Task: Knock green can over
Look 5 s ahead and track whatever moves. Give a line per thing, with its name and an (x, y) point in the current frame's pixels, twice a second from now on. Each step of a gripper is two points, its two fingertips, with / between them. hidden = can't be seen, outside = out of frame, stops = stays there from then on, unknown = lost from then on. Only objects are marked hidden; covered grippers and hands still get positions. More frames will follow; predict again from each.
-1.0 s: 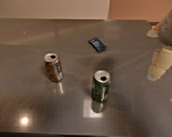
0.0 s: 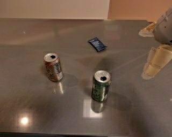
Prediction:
green soda can: (101, 86) (101, 86) (101, 86) (101, 86) (101, 86) (101, 86) (101, 86) (103, 82) (108, 72) (111, 68) (112, 66)
robot gripper: (139, 34)/(145, 78) (127, 40)/(135, 84) (114, 46)/(124, 91) (104, 52)/(116, 96) (101, 57)/(112, 98) (98, 62)/(108, 100) (95, 74)/(100, 92) (97, 70)/(101, 88) (103, 59)/(106, 77) (106, 56)/(109, 72) (106, 55)/(109, 71)

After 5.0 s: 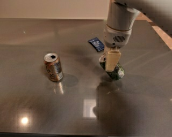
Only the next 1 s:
green soda can: (112, 66) (110, 69) (102, 72)
robot gripper: (106, 55)/(109, 71) (107, 56)/(110, 75) (108, 56)/(112, 83)

